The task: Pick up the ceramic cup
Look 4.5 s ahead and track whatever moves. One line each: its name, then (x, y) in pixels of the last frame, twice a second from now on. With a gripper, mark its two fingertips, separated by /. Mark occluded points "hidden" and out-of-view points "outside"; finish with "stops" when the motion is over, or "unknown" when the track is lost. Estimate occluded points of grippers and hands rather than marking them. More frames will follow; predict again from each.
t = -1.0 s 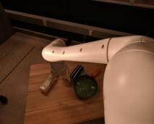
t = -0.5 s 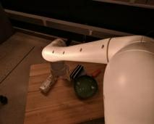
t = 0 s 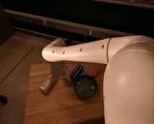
grey ceramic cup: (64, 72) (64, 72) (64, 72) (64, 72) (64, 72) (64, 72) (64, 72) (64, 72) (65, 71) (62, 59)
robot's right gripper: (54, 82)/(69, 80) (54, 82)/(69, 80) (50, 74)/(64, 70) (50, 71)/(62, 67) (50, 71)/(63, 67) (51, 74)/(63, 68) (54, 76)/(66, 71) (54, 76)/(64, 72) (59, 74)/(61, 73) (63, 65)/(64, 65)

